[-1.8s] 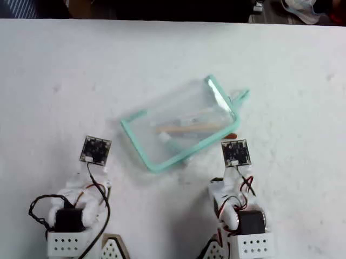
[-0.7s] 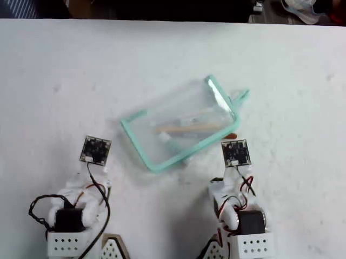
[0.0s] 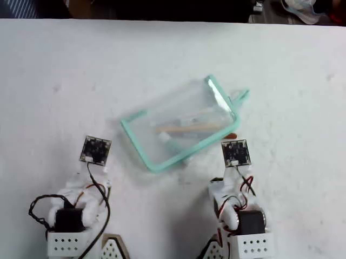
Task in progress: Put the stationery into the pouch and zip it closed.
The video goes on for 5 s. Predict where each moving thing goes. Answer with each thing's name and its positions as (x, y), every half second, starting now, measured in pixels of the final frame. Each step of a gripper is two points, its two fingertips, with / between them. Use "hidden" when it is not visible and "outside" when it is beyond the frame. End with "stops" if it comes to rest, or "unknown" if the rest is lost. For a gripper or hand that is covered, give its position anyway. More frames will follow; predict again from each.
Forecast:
left gripper: (97, 180)/(94, 180) (97, 180)/(94, 180) (97, 180)/(94, 180) (101, 181)/(97, 180) (103, 182)/(100, 181) (99, 179)/(96, 178) (96, 176)/(92, 175) (96, 174)/(92, 174) (97, 172)/(94, 171) (99, 159)/(96, 158) (102, 133)/(99, 132)
right gripper: (218, 180)/(222, 180) (218, 180)/(222, 180) (218, 180)/(222, 180) (218, 180)/(222, 180) (218, 180)/(222, 180) (218, 180)/(221, 179) (216, 179)/(219, 178) (211, 173)/(214, 172) (207, 153)/(211, 152) (212, 137)/(216, 137) (223, 136)/(227, 135)

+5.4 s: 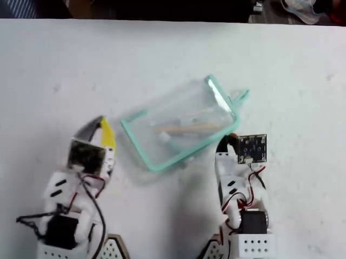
clear pouch with teal zipper: (180, 124) (180, 124) (180, 123) (181, 123) (180, 123) (180, 121) (180, 120) (180, 120) (180, 120) (172, 122) (162, 126)
green and white glue stick: (175, 148) (175, 148) (175, 148) (175, 148) (175, 148) (175, 148) (175, 148) (174, 149) (174, 149) (172, 151) (169, 154)
left gripper: (104, 117)/(101, 116) (117, 131)/(112, 129) (133, 131)/(119, 125) (153, 139)/(130, 128) (148, 142)/(125, 133) stops
right gripper: (225, 135)/(228, 135) (225, 135)/(228, 135) (225, 135)/(228, 135) (225, 135)/(228, 135) (225, 135)/(228, 135) (232, 131)/(236, 131) (243, 113)/(246, 113) (248, 84)/(251, 84) (242, 96)/(254, 98) (223, 102)/(239, 102) (207, 109)/(225, 107)

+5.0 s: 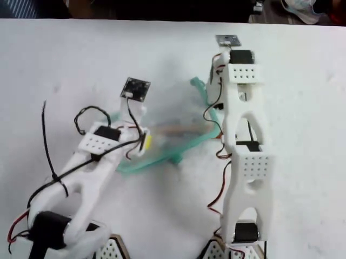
clear pouch with teal zipper: (163, 125) (156, 129) (157, 129) (157, 128) (157, 127) (157, 125) (157, 124) (157, 123) (144, 132) (143, 132) (144, 129)
right gripper: (207, 107)/(226, 106) (206, 118)/(221, 111) (199, 120)/(215, 110) (194, 121)/(210, 110) (196, 117)/(211, 106) (200, 110)/(214, 100) (204, 104)/(217, 94) (206, 99)/(215, 93) (192, 107)/(203, 99) (192, 109)/(198, 104) (190, 96)/(193, 93)

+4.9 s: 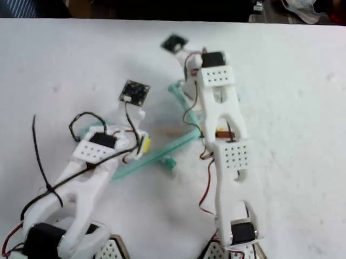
clear pouch with teal zipper: (143, 131) (152, 115) (147, 119) (143, 129) (138, 146) (131, 153) (123, 152) (126, 149) (132, 146) (128, 144) (119, 143)
left gripper: (150, 144)/(124, 128) (152, 141)/(123, 125) (148, 142)/(120, 128) (136, 143)/(111, 132) (130, 163)/(97, 140) (126, 164)/(89, 142) (118, 140)/(77, 126) (119, 136)/(80, 121) (124, 136)/(88, 119) (128, 150)/(95, 128) (133, 175)/(100, 147)
right gripper: (190, 99)/(194, 97) (186, 72)/(190, 70) (168, 84)/(172, 81) (158, 101)/(161, 98) (153, 151)/(154, 147) (153, 175)/(153, 171) (148, 200)/(149, 196) (156, 189)/(157, 186) (167, 171)/(167, 167) (171, 152)/(172, 148) (167, 137)/(168, 133)

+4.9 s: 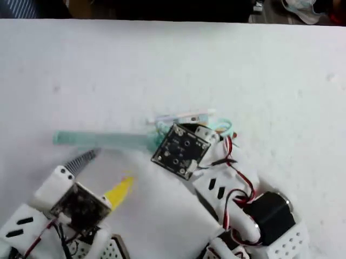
clear pouch with teal zipper: (115, 143) (136, 143) (134, 146) (138, 158) (145, 172) (153, 186) (154, 179) (146, 153) (138, 140) (141, 145) (143, 150)
green and white glue stick: hidden hidden hidden hidden hidden (165, 158) (165, 156) hidden hidden hidden (164, 146)
left gripper: (134, 176)/(100, 149) (132, 169)/(100, 137) (144, 190)/(118, 153) (150, 196)/(126, 158) (154, 196)/(130, 158) (158, 196)/(135, 159) (150, 193)/(125, 158) (151, 183)/(118, 152) (159, 177)/(122, 147) (147, 177)/(107, 147) (141, 176)/(103, 145)
right gripper: (167, 137)/(168, 133) (168, 137)/(169, 134) (161, 145)/(162, 141) (159, 161)/(161, 157) (159, 180)/(161, 174) (159, 198)/(161, 192) (164, 164)/(165, 159) (154, 120)/(155, 116) (133, 126)/(135, 122) (140, 141)/(142, 137) (147, 153)/(148, 149)

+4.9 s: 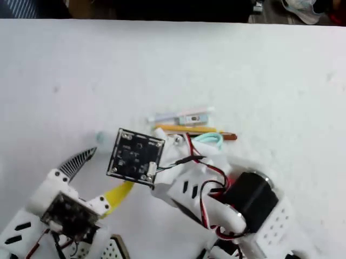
clear pouch with teal zipper: (143, 149) (144, 152) (144, 154) (147, 140) (147, 125) (145, 123) (142, 120) stops
left gripper: (138, 177)/(97, 147) (149, 175)/(119, 142) (157, 175)/(134, 137) (152, 158)/(137, 130) (145, 140)/(134, 126) (143, 138)/(131, 128) (140, 135)/(127, 129) (138, 134)/(124, 130) (135, 134)/(123, 132) stops
right gripper: (145, 152)/(146, 148) (150, 157)/(151, 153) (151, 159)/(152, 155) (153, 141)/(154, 137) (153, 126)/(154, 122) (147, 125)/(149, 121) (141, 124)/(144, 121) (142, 117)/(144, 113) (148, 104)/(151, 101) (156, 88)/(159, 85) (163, 80)/(165, 77)

